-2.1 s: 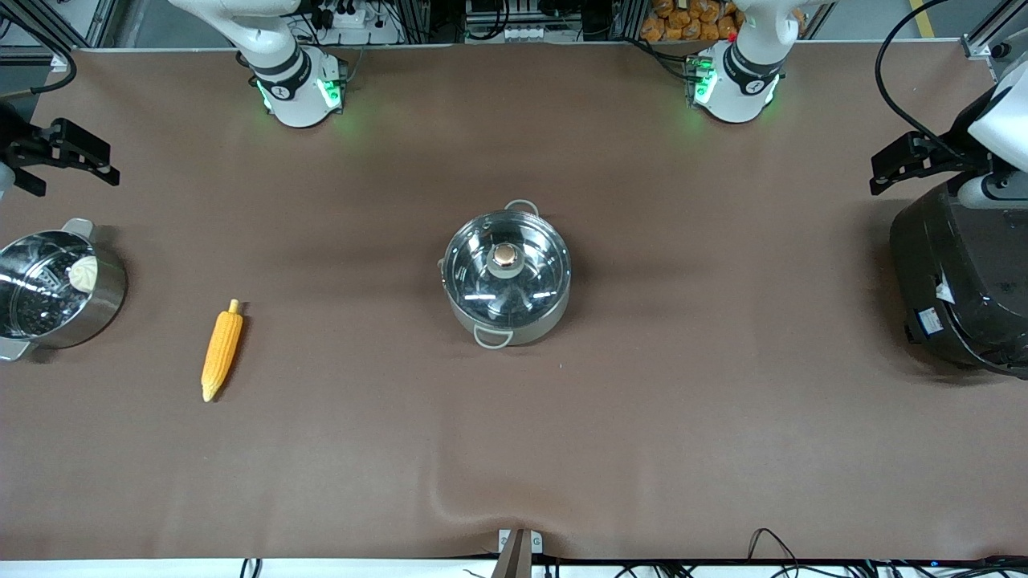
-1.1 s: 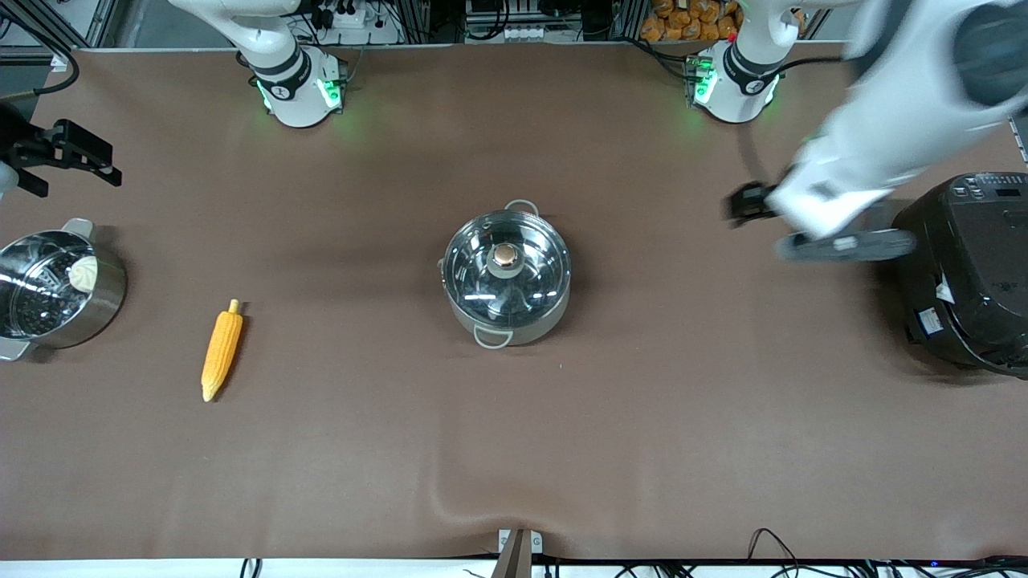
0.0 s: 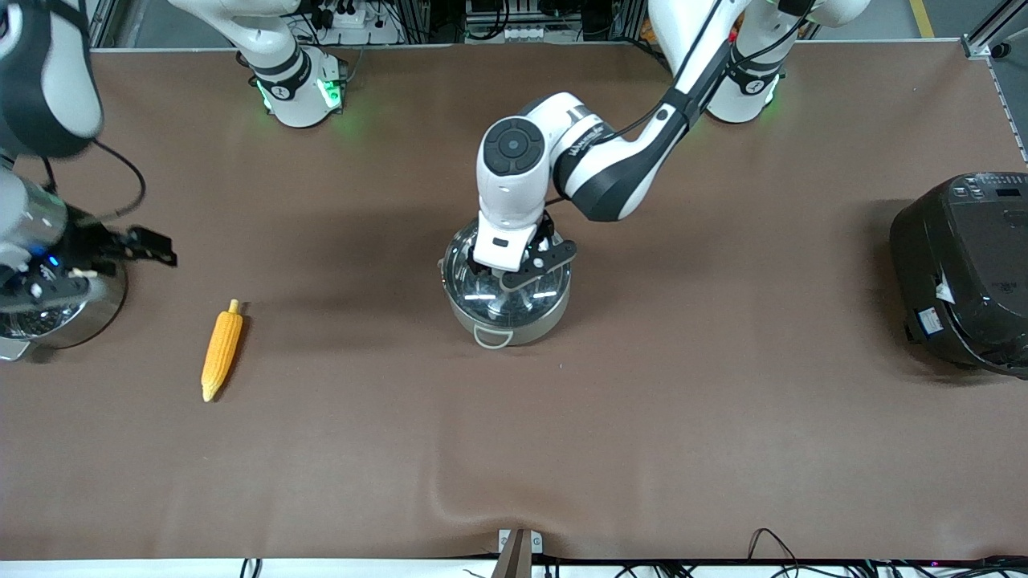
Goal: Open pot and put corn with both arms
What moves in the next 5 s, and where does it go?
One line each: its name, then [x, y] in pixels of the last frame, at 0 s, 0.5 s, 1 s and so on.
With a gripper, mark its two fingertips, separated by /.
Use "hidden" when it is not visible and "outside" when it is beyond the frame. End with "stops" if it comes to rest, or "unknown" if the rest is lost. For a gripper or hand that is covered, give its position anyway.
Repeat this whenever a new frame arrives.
yellow corn cob: [222, 350] [222, 350] [222, 350] [222, 350] [223, 350] [228, 349] [230, 344] [246, 332] [274, 317] [328, 294] [430, 277]
glass pot lid with knob: [506, 267] [506, 267] [506, 267] [506, 267] [506, 267] [506, 267] [506, 267] [555, 273] [640, 286] [715, 305] [724, 307]
robot's left gripper: [488, 271]/[530, 248] [487, 271]/[528, 249] [484, 267]/[525, 245] [487, 268]/[522, 248] [490, 267]/[520, 250] [493, 266]/[518, 252] [494, 265]/[515, 253] [501, 261]/[522, 246] [602, 271]/[625, 254] [711, 306]/[734, 293] [721, 305]/[743, 296]
robot's right gripper: [117, 272]/[173, 263] [165, 327]/[213, 322] [188, 346]/[230, 343] [197, 348]/[237, 345] [206, 345]/[239, 342] [219, 345]/[238, 343] [222, 338]/[240, 335] [236, 326]/[254, 322] [250, 318]/[268, 313] [319, 291]/[337, 282] [415, 263]/[432, 251]

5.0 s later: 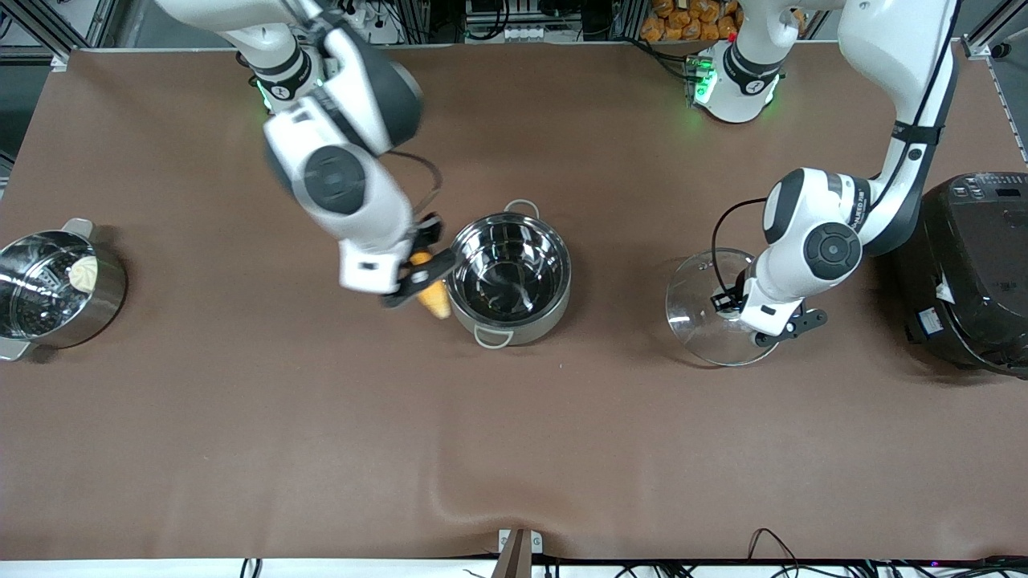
yellow corn cob: [426, 278] [489, 261] [499, 265] [505, 270] stops
robot's left gripper: [721, 305]/[742, 297] [715, 307]/[736, 300] [716, 316]/[755, 302] [766, 295]/[816, 276] [816, 262]/[878, 249] [847, 236]/[917, 233] [845, 222]/[914, 221] stops
robot's right gripper: [408, 264]/[425, 252] [479, 262]/[492, 249] [495, 265]/[506, 252] [491, 277]/[504, 262] [476, 286]/[508, 257] [363, 282]/[416, 260] [235, 260]/[296, 250] [115, 232]/[178, 227] [84, 211]/[145, 212] [61, 209]/[123, 209] [52, 209]/[115, 209]

